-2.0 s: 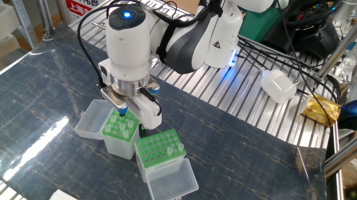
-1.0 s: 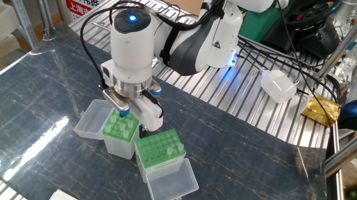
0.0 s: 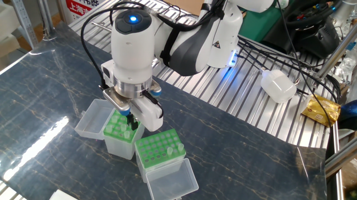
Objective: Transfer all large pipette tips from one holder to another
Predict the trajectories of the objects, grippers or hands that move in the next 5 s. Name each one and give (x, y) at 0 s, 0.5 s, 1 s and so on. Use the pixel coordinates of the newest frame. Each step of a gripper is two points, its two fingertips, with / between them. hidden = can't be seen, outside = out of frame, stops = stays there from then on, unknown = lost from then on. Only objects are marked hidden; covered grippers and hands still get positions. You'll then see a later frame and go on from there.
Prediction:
large clear pipette tip: (133, 133) (133, 133) (134, 130) (135, 126) (136, 122) (136, 118) (135, 113) (136, 108) (137, 103) (145, 103) (153, 109)
gripper: (125, 118)/(143, 136) (125, 118)/(143, 136) (134, 123)/(135, 125) (135, 118)/(136, 120) (137, 115)/(138, 117) (136, 111)/(138, 113) (134, 104)/(136, 105) (134, 99)/(136, 100) (137, 91)/(139, 93) (143, 88)/(144, 90) (152, 94)/(153, 96)

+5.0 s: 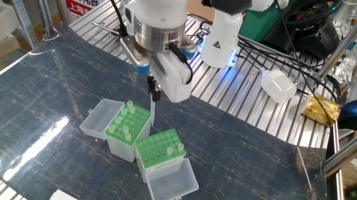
large clear pipette tip: (153, 109) (157, 116) (159, 124) (160, 129) (161, 135) (161, 139) (160, 139) (159, 141) (159, 142) (159, 144) (159, 147)
gripper: (153, 96)/(155, 98) (158, 104)/(160, 106) (161, 112)/(162, 114) (162, 115)/(163, 118) (162, 122)/(163, 124) (163, 126)/(164, 129) (161, 127)/(162, 130) (160, 128)/(161, 131) (160, 129)/(161, 132) (160, 130)/(161, 133) (162, 136)/(163, 138)

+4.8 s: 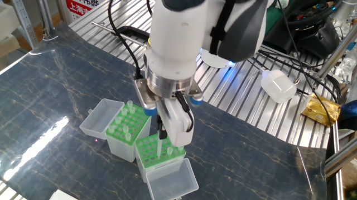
large clear pipette tip: (160, 146) (159, 149) (158, 153) (158, 157) stops
gripper: (161, 133)/(162, 136) (161, 137)/(162, 139) (161, 137)/(162, 139) (161, 137)/(162, 139) (161, 137)/(162, 139) (161, 137)/(162, 139) (151, 124)/(162, 150) (142, 124)/(155, 148) (138, 124)/(152, 148) (132, 119)/(139, 145) (126, 116)/(128, 141)

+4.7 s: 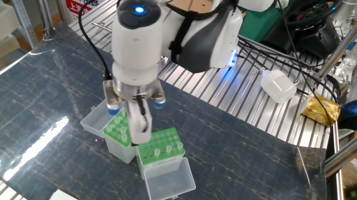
gripper: (128, 117)/(133, 143) (126, 115)/(125, 140) (131, 116)/(125, 141) (133, 118)/(125, 143) (133, 119)/(125, 143) (133, 119)/(125, 143) (133, 119)/(125, 143) (128, 135)/(128, 135) stops

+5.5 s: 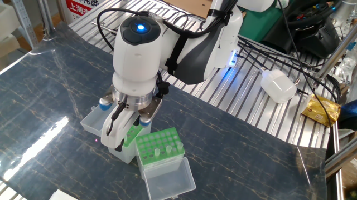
gripper: (128, 137)/(128, 137) (134, 127)/(118, 148) stops

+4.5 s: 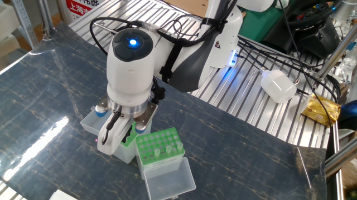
large clear pipette tip: (127, 146) (127, 144) (127, 143) (127, 141) (128, 139) (129, 137) (130, 132) (131, 123) (136, 119) (139, 119) (142, 129)
gripper: (133, 128)/(118, 151) (133, 128)/(118, 151) (126, 135)/(125, 137) (126, 130)/(125, 132) (129, 127)/(128, 129) (131, 124)/(130, 126) (132, 122)/(131, 124) (132, 112)/(132, 114) (135, 106)/(135, 108) (138, 106)/(137, 108) (141, 112)/(141, 114)

